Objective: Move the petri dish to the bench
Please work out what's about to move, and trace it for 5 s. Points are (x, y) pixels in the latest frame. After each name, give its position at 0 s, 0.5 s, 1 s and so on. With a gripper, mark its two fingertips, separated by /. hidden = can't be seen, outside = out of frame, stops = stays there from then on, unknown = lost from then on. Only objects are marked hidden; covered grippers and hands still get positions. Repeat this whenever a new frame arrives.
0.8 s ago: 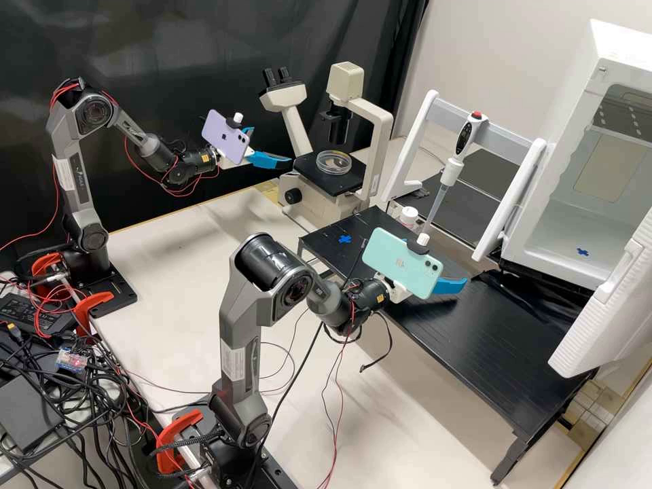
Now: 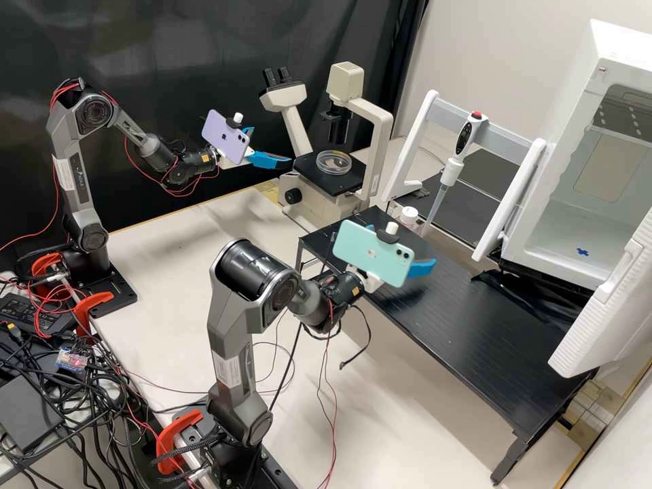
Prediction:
robot's right gripper: (433, 262)/(391, 237) (370, 211)/(325, 201) (341, 175)/(297, 171) (348, 157)/(306, 154) (357, 157)/(317, 153) (358, 168)/(320, 160) (355, 176)/(329, 170) (358, 179)/(333, 172) (360, 178)/(334, 172) (355, 186)/(329, 179) (344, 192)/(316, 185)

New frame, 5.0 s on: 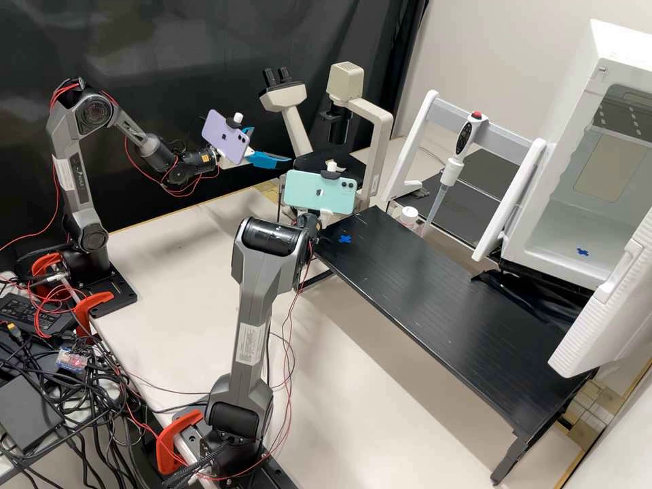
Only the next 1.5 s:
robot's right gripper: (344, 192)/(316, 185) (360, 222)/(331, 213) (365, 239)/(335, 229) (369, 247)/(325, 231)

